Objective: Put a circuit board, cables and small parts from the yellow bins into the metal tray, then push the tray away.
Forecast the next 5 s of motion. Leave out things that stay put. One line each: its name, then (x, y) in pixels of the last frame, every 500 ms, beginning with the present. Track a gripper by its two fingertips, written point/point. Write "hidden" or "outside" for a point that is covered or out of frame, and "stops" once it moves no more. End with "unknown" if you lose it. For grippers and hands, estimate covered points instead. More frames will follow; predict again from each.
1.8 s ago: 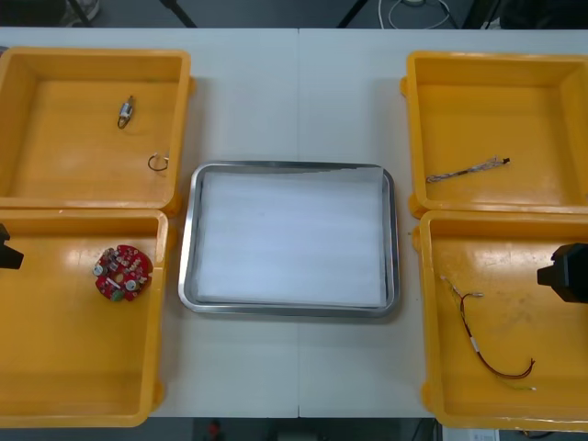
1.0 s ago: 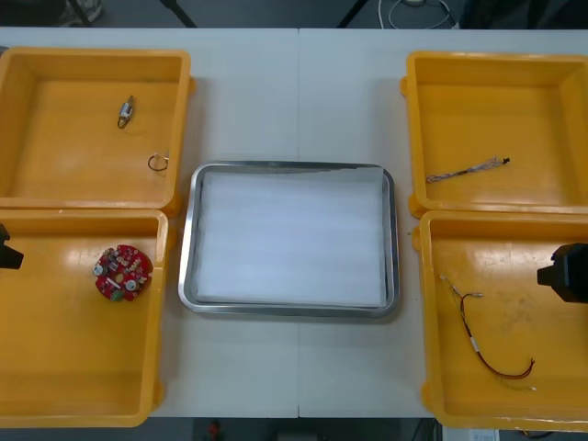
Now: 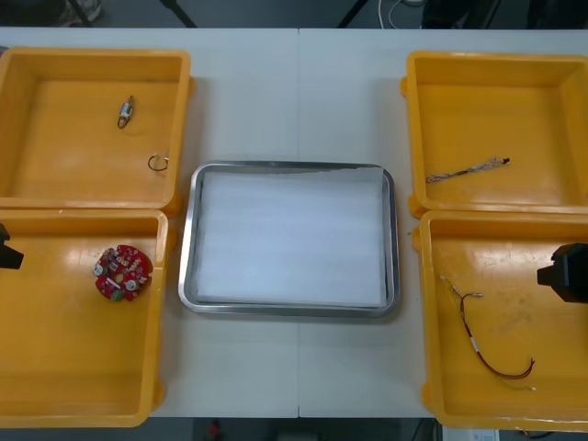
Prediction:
round red circuit board: (123, 273) (123, 273) (123, 273) (123, 273) (123, 273) (123, 273) (123, 273) (123, 273) (109, 271) (92, 269) (74, 267)
robot's left gripper: (20, 262)/outside (20, 262)/outside (20, 262)/outside (20, 262)/outside (26, 258)/outside (60, 248)/(28, 245) (88, 257)/(60, 255) (108, 265)/(82, 263) (112, 268)/(89, 266) (102, 266)/(95, 265) (68, 265)/(60, 264)
robot's right gripper: (538, 278)/(574, 282) (538, 278)/(574, 282) (538, 278)/(574, 282) (538, 278)/(574, 282) (543, 272)/(581, 274) (537, 320)/(575, 321) (499, 328)/(534, 327) (470, 337)/(500, 333) (464, 350)/(492, 346) (476, 351)/(481, 350) (481, 352)/(482, 352)

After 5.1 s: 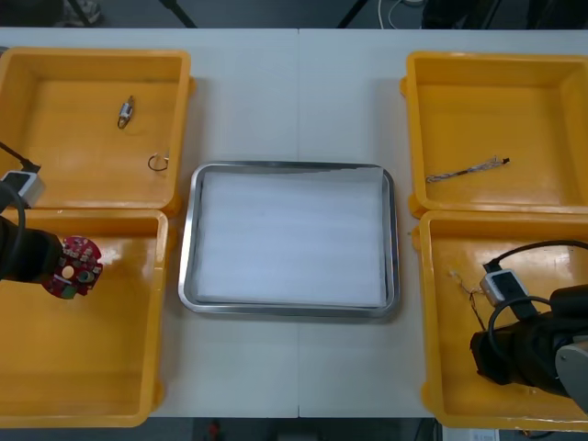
round red circuit board: (71, 266) (110, 260) (149, 254) (194, 255) (229, 259) (239, 261) stops
curved multicoloured cable: (493, 338) (513, 312) (532, 285) (535, 273) (528, 272) (524, 270) (516, 265) (507, 260) (430, 250) (354, 241) (341, 251)
robot's left gripper: (57, 263)/(47, 261) (40, 257)/(29, 257) (117, 245)/(108, 243) (186, 254)/(176, 251) (221, 251)/(213, 249) (226, 257)/(218, 255) (236, 262)/(209, 254) (230, 255)/(201, 245) (174, 187)/(141, 185) (120, 160)/(88, 156) (117, 119)/(87, 118)
robot's right gripper: (486, 348)/(487, 348) (515, 324)/(516, 324) (528, 288)/(529, 287) (528, 277)/(529, 276) (524, 278)/(525, 278) (524, 278)/(525, 277) (521, 276)/(522, 275) (500, 266)/(500, 265) (430, 250)/(430, 249) (357, 244)/(358, 243) (345, 250)/(345, 249)

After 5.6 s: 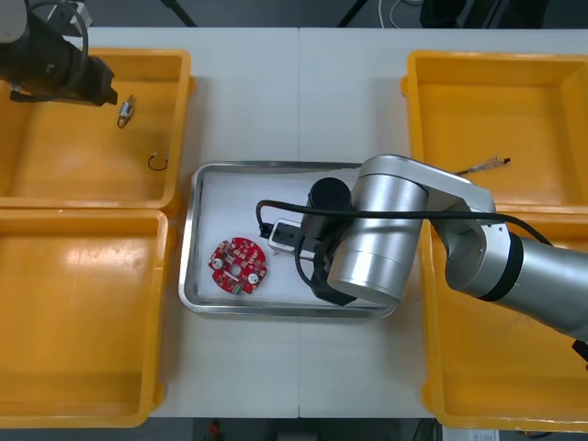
small silver motor with wire: (126, 111) (126, 111) (126, 111) hidden hidden (110, 117) (109, 112) (107, 107) (153, 146) (213, 186) (222, 203)
robot's left gripper: (115, 100)/(88, 97) (138, 102)/(112, 100) (140, 108)/(115, 104) (140, 112)/(115, 108) (134, 113)/(119, 110) (126, 122)/(119, 121) (102, 114)/(94, 112) (124, 115)/(116, 113) (167, 153)/(158, 151) (219, 190)/(211, 189) (229, 204)/(221, 204)
robot's right gripper: (331, 270)/(332, 267) (333, 286)/(342, 256) (348, 263)/(361, 232) (358, 222)/(378, 192) (400, 181)/(427, 157) (465, 153)/(496, 141) (506, 161)/(539, 156) (499, 140)/(532, 140) (476, 136)/(504, 149) (462, 147)/(483, 167) (451, 161)/(469, 182)

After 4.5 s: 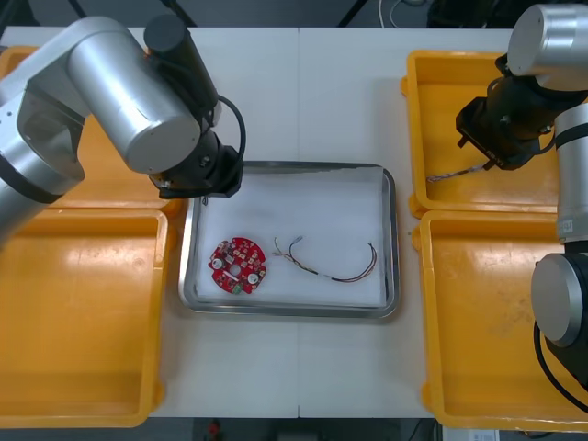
grey twisted cable: (469, 170) (469, 170) (469, 170) (469, 172) (484, 162) (495, 114) (471, 89) (411, 110) (360, 161) (331, 199) hidden
small silver motor with wire: (213, 186) (222, 203) (229, 211) stops
robot's left gripper: (219, 190)/(211, 189) (229, 204)/(221, 204) (240, 205)/(212, 203) (232, 199)/(201, 197) (179, 151)/(145, 156) (144, 148)/(113, 160) (149, 142)/(122, 156) (150, 143)/(125, 158) (153, 154)/(129, 169) (160, 158)/(138, 173) (168, 160)/(146, 176)
robot's right gripper: (462, 147)/(483, 167) (451, 161)/(469, 182) (446, 166)/(462, 187) (453, 178)/(453, 178) (467, 172)/(467, 173) (488, 124)/(488, 124) (473, 96)/(474, 96) (418, 119)/(418, 119) (371, 162)/(371, 162) (337, 205)/(337, 205) (335, 227)/(335, 226)

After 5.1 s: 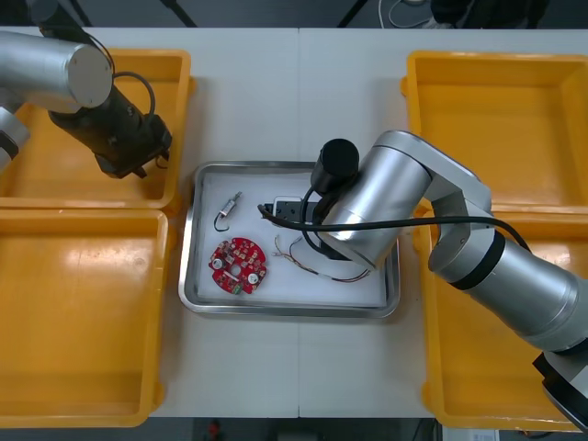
small silver motor with wire: (164, 162) (164, 164) (164, 163) (163, 157) (139, 148) (103, 144) (81, 143) stops
robot's left gripper: (169, 159)/(147, 174) (158, 168)/(158, 169) (158, 168)/(158, 168) (154, 159)/(153, 159) (125, 152)/(125, 152) (70, 141)/(70, 141) (70, 131)/(50, 146) (67, 127)/(45, 145) (43, 124)/(11, 128) (37, 122)/(4, 118) (57, 129)/(29, 118)
robot's right gripper: (334, 225)/(334, 224) (331, 236)/(334, 211) (340, 224)/(348, 195) (387, 200)/(404, 173) (430, 192)/(460, 178) (499, 207)/(534, 199) (543, 235)/(581, 230) (546, 265)/(584, 263) (545, 280)/(583, 285) (542, 281)/(580, 286) (542, 281)/(579, 286)

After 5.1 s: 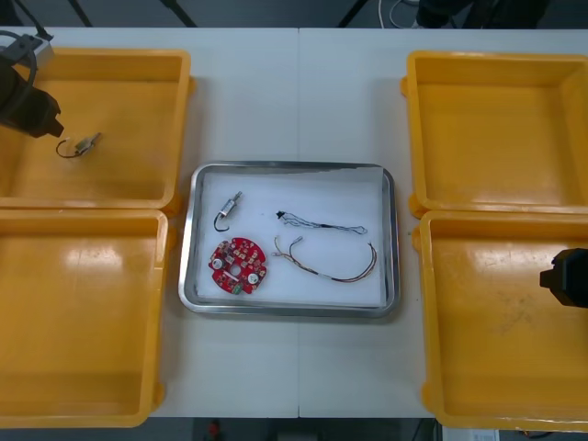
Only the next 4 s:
small silver motor with wire: (81, 146) (81, 146) (81, 146) (82, 150) (88, 144) (114, 132) (178, 153) (233, 193) (251, 209)
robot's left gripper: (61, 133)/(34, 123) (90, 148)/(67, 135) (98, 152)/(75, 141) (96, 152)/(88, 148) (89, 152)/(82, 150) (123, 129)/(114, 129) (188, 155)/(179, 154) (248, 197)/(240, 197) (259, 207)/(251, 207)

